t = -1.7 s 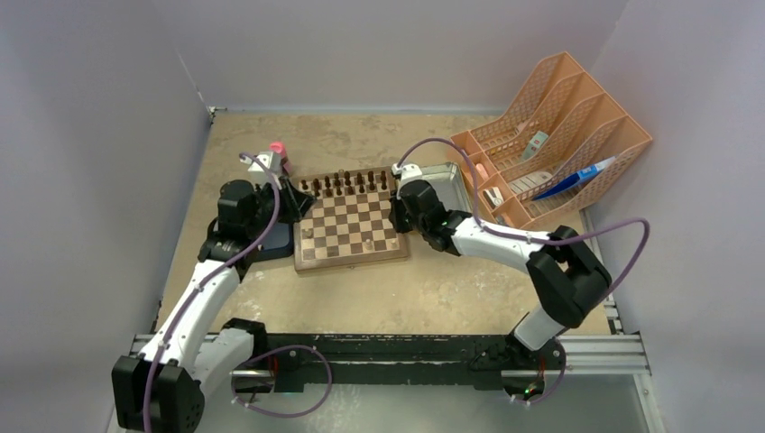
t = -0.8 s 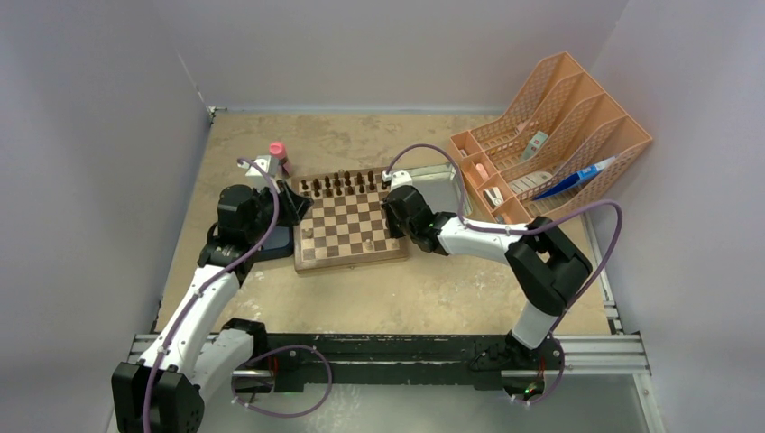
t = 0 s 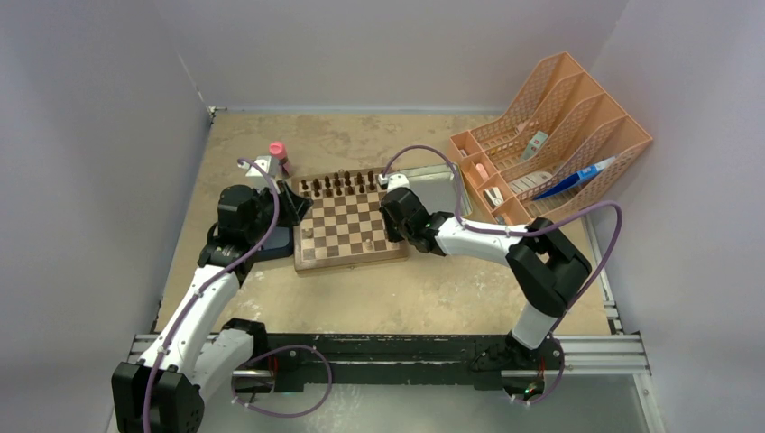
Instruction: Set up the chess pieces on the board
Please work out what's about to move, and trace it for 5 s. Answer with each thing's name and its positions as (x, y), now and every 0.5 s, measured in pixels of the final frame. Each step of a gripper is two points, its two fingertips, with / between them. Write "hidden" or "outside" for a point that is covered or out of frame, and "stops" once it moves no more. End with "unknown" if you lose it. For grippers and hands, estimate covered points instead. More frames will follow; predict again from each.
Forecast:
light wooden chess piece: hidden hidden hidden hidden hidden (337, 219) (338, 221) (338, 221) (344, 216) (356, 209) hidden
robot's left gripper: (306, 200)/(311, 200) (306, 200)/(311, 200) (306, 200)/(311, 200) (315, 206)/(319, 206) (327, 206)/(329, 204) (337, 214)/(338, 210) (338, 214)/(339, 210) (338, 216)/(339, 211) (338, 218)/(339, 209) (301, 203)/(315, 190) (283, 200)/(309, 200)
robot's right gripper: (387, 227)/(390, 227) (388, 230)/(392, 228) (388, 229)/(394, 227) (383, 213)/(391, 210) (365, 205)/(377, 192) (346, 229)/(359, 207) (335, 233)/(345, 217) (332, 225)/(338, 218) (339, 218)/(339, 218) (359, 208)/(359, 208) (367, 222)/(367, 222)

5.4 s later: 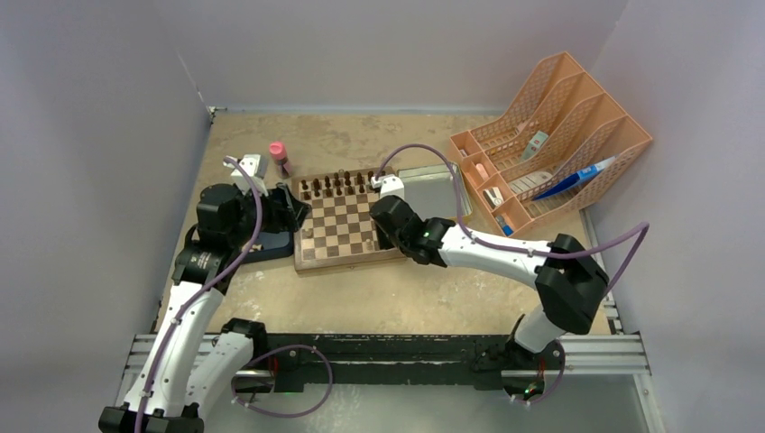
robot's left gripper: (283, 203)/(309, 205) (282, 203)/(308, 205) (281, 203)/(308, 206) (281, 203)/(307, 205) (281, 203)/(307, 205) (281, 203)/(307, 205) (281, 203)/(307, 205) (281, 203)/(307, 205) (281, 203)/(307, 205) (282, 204)/(306, 205) (293, 227)/(310, 224)

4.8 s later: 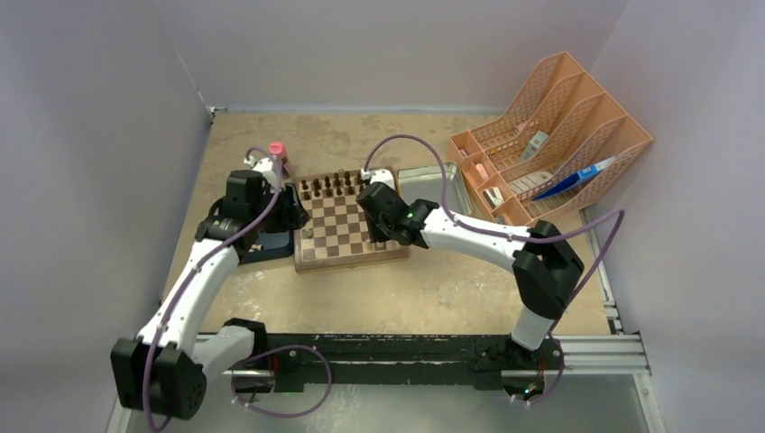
robot's left gripper: (288, 219)/(308, 216) (301, 225)/(314, 223) (304, 228)/(312, 227) (306, 228)/(311, 227) (310, 232)/(314, 232) (309, 233)/(313, 233) (309, 236)/(312, 236) (308, 236)/(312, 237) (304, 241)/(311, 242) (303, 236)/(316, 237) (284, 210)/(299, 207)
robot's right gripper: (373, 230)/(382, 227) (378, 202)/(387, 199) (383, 207)/(392, 205) stops

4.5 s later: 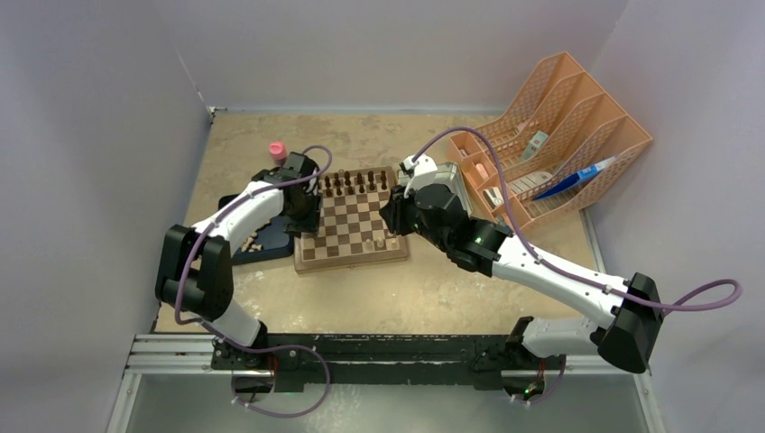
tall light wooden chess piece: (259, 225) (259, 225) (259, 225) (259, 225) (259, 225) (257, 222) (252, 215) (267, 204) (314, 195) (345, 214) (353, 223)
robot's left gripper: (303, 235)/(316, 235) (282, 209)/(296, 206) (243, 212)/(250, 201) (254, 225)/(258, 213) (256, 232)/(259, 221) (257, 232)/(259, 226) (251, 222)/(252, 217) (256, 201)/(259, 197) (321, 197)/(325, 196) (347, 213)/(349, 217) (355, 223)/(356, 228)
robot's right gripper: (381, 209)/(389, 207) (383, 207)/(391, 204) (383, 209)/(392, 206) (384, 209)/(392, 206) (384, 209)/(393, 206) (384, 209)/(393, 206) (384, 209)/(393, 206) (378, 210)/(387, 207) (361, 201)/(372, 197) (346, 197)/(359, 187) (346, 206)/(353, 200)

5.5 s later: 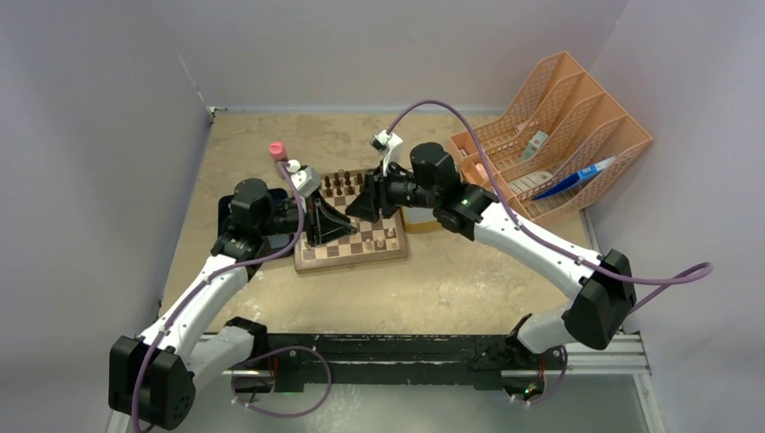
tall light wooden chess piece: (355, 226) (355, 225) (363, 206) (366, 196) (365, 190) (362, 185) (361, 183) (361, 183) (361, 185) (383, 195) (405, 204)
robot's left gripper: (355, 223)/(356, 228) (355, 223)/(356, 227) (350, 204)/(357, 212) (352, 198)/(351, 199) (351, 191)/(348, 189) (351, 190)/(349, 187) (351, 191)/(349, 188) (351, 190)/(349, 187) (350, 191)/(350, 189) (343, 186)/(345, 185) (335, 225)/(338, 224)
robot's right gripper: (347, 210)/(355, 202) (350, 213)/(351, 212) (364, 192)/(365, 191) (376, 181)/(376, 181) (383, 169)/(383, 169) (373, 171)/(373, 171) (371, 170)/(371, 170) (370, 172)/(370, 172) (368, 173)/(368, 173) (382, 187)/(382, 187) (409, 195)/(410, 195)

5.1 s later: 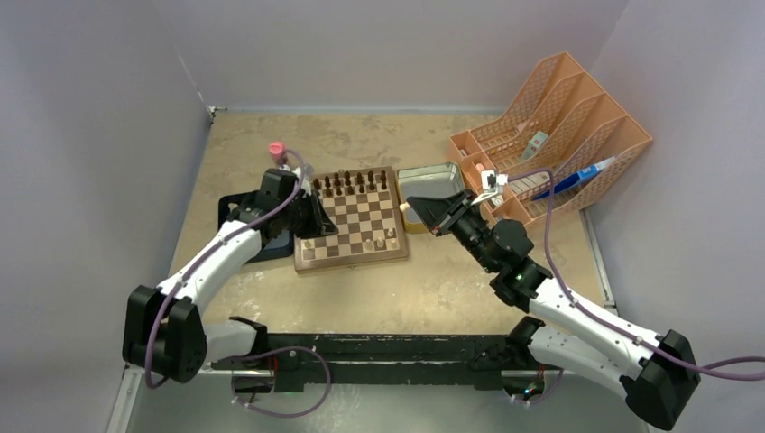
tall light wooden chess piece: (408, 206) (409, 206) (410, 207) (410, 207) (410, 207) (410, 207) (410, 207) (410, 207) (409, 207) (398, 211) (380, 216)
robot's left gripper: (334, 230)/(337, 230) (319, 234)/(322, 233) (316, 230)/(320, 230) (319, 243)/(323, 243) (320, 239)/(323, 239) (319, 241)/(322, 241) (319, 242)/(324, 242) (318, 240)/(323, 241) (317, 241)/(324, 241) (321, 228)/(330, 229) (300, 187)/(319, 189)
robot's right gripper: (411, 197)/(411, 197) (413, 198)/(414, 198) (413, 198)/(414, 198) (413, 198)/(414, 198) (413, 198)/(414, 198) (412, 199)/(413, 199) (413, 199)/(413, 198) (412, 199)/(413, 199) (412, 199)/(412, 199) (410, 199)/(411, 199) (359, 219)/(360, 218)

